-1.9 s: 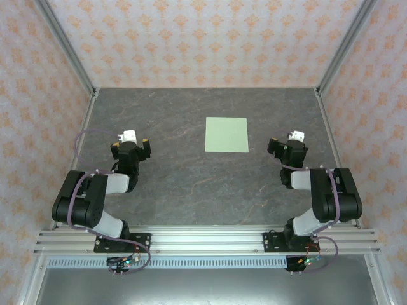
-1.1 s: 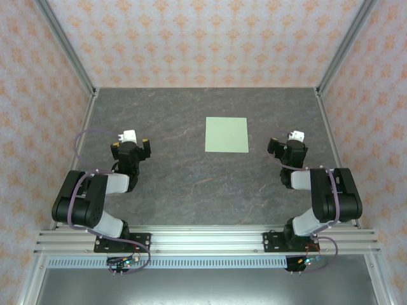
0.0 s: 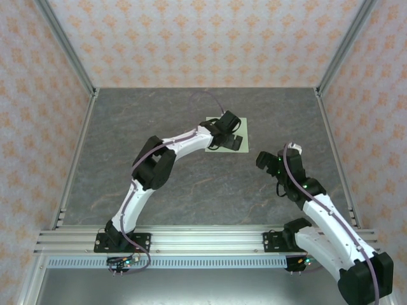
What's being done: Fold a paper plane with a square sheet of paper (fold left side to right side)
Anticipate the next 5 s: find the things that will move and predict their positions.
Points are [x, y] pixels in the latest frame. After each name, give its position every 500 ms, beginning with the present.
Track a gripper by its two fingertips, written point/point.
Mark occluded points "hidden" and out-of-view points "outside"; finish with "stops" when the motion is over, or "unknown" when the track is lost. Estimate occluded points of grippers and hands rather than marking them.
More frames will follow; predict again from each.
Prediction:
light green paper sheet: [226, 135] [226, 135] [226, 135] [217, 154] [213, 165] [212, 170] [212, 170] [213, 170] [212, 169] [209, 170] [212, 165]
robot's left gripper: [215, 136]/[235, 142] [214, 137]/[233, 143] [213, 140]/[232, 145] [203, 155]/[223, 161] [195, 176]/[216, 183] [184, 178]/[203, 176] [192, 181]/[210, 177] [193, 180]/[211, 176] [193, 180]/[211, 176] [178, 169]/[196, 163] [161, 164]/[174, 154]
robot's right gripper: [263, 156]/[284, 165] [265, 159]/[286, 168] [266, 161]/[287, 170] [266, 162]/[287, 171] [261, 164]/[281, 173] [225, 156]/[246, 160] [216, 154]/[236, 157] [213, 157]/[234, 159] [209, 165]/[227, 165] [216, 169]/[221, 169] [218, 162]/[220, 164]

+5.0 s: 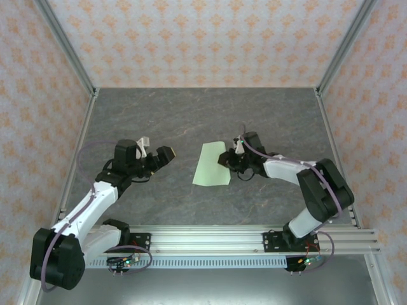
light green paper sheet: [212, 165] [220, 136] [210, 132] [211, 140] [212, 149] [206, 165] [202, 173] [205, 172] [209, 172] stops
robot's left gripper: [161, 164]/[174, 154] [172, 139]/[179, 131] [199, 126]/[202, 129] [202, 131]/[203, 132] [199, 145]/[199, 145] [190, 173]/[190, 173] [190, 169]/[191, 169] [194, 166]/[203, 163] [201, 167]/[211, 162] stops
robot's right gripper: [218, 162]/[220, 163] [222, 132]/[223, 133] [220, 132]/[220, 132] [222, 138]/[223, 138] [230, 141]/[241, 141] [234, 161]/[241, 163] [218, 173]/[220, 174] [218, 176]/[220, 177] [216, 174]/[219, 175] [221, 160]/[226, 165] [212, 161]/[215, 164]

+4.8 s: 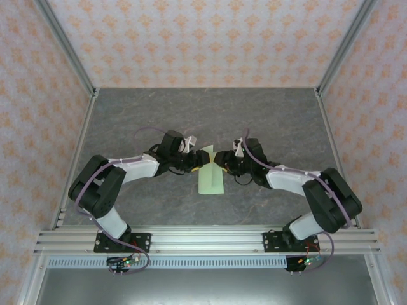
robot's left gripper: [203, 165]/[211, 161] [203, 165]/[210, 162] [194, 165]/[204, 162] [199, 172]/[208, 170] stops
robot's right gripper: [213, 159]/[218, 163] [212, 162]/[213, 163] [216, 164]/[217, 164] [219, 167]/[221, 168] [227, 161]/[236, 164] [232, 160]/[241, 163] [231, 162]/[241, 165] [231, 163]/[240, 166] [227, 166]/[234, 168] [224, 167]/[230, 169] [224, 168]/[229, 170]

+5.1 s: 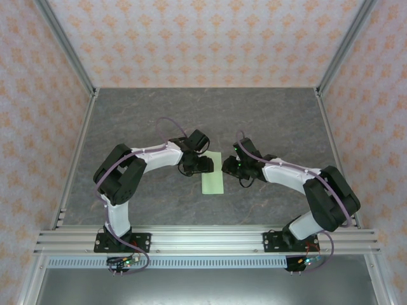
robot's left gripper: [199, 173]/[210, 171] [198, 173]/[210, 171] [198, 173]/[210, 171] [198, 173]/[210, 171] [198, 172]/[211, 171] [205, 162]/[211, 161] [211, 169]/[214, 168] [205, 173]/[208, 172] [199, 168]/[201, 168] [206, 162]/[208, 162] [205, 163]/[207, 163]
robot's right gripper: [225, 168]/[230, 170] [225, 168]/[229, 170] [222, 172]/[223, 173] stops

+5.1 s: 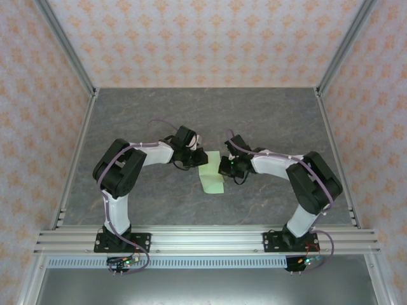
robot's left gripper: [205, 163]/[207, 163] [206, 163]/[208, 163] [206, 166]/[208, 165] [210, 169]/[213, 169] [208, 176]/[211, 176] [207, 187]/[209, 187] [209, 197]/[211, 197] [210, 181]/[213, 181] [210, 182]/[212, 182] [212, 186]/[214, 186] [211, 194]/[212, 194]
robot's right gripper: [221, 172]/[222, 172] [215, 154]/[216, 155] [213, 157]/[214, 158] stops

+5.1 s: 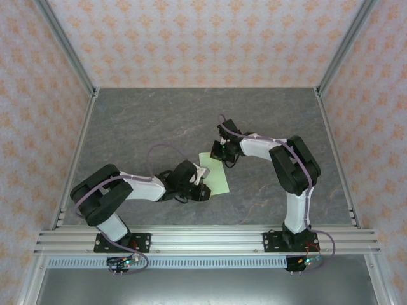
robot's left gripper: [210, 195]/[211, 196] [207, 177]/[209, 177] [212, 181]/[213, 181] [212, 182]/[213, 182] [213, 182]/[214, 182] [210, 174]/[211, 174] [209, 173]/[210, 173] [207, 166]/[208, 166] [209, 158]/[210, 157] [207, 145]/[208, 145] [193, 140]/[195, 140]
robot's right gripper: [213, 158]/[214, 158] [213, 158]/[214, 158] [213, 157]/[214, 158] [217, 150]/[221, 151] [224, 186]/[226, 187] [225, 187]/[226, 188] [226, 188]/[227, 188] [226, 188]/[227, 188] [226, 185]/[227, 185] [226, 185]/[227, 185] [228, 184]/[235, 185]

